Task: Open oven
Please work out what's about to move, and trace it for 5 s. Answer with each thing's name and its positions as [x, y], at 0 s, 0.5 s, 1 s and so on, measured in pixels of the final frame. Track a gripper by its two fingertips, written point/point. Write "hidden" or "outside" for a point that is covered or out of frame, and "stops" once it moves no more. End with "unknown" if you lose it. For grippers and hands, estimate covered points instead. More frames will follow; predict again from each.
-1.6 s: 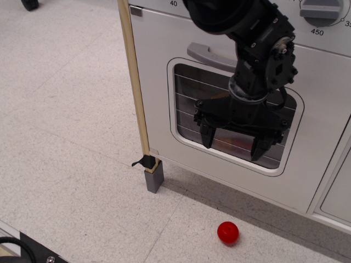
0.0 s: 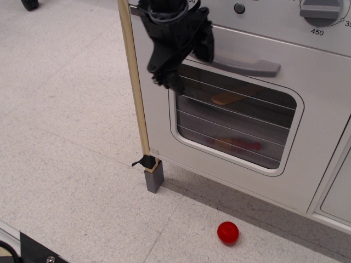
white oven door with window and gray handle: [236, 110] [235, 111] [235, 111] [234, 113] [230, 120] [226, 127] [225, 127] [228, 124] [230, 122] [229, 122] [220, 130]
black robot gripper: [180, 94]/[208, 62] [191, 96]/[216, 62] [202, 98]/[224, 63] [209, 100]/[229, 64] [196, 106]/[221, 71] [181, 110]/[211, 76] [181, 107]/[215, 76] [202, 99]/[236, 68] [250, 83]/[281, 48] [262, 101]/[292, 68] [240, 124]/[280, 87]

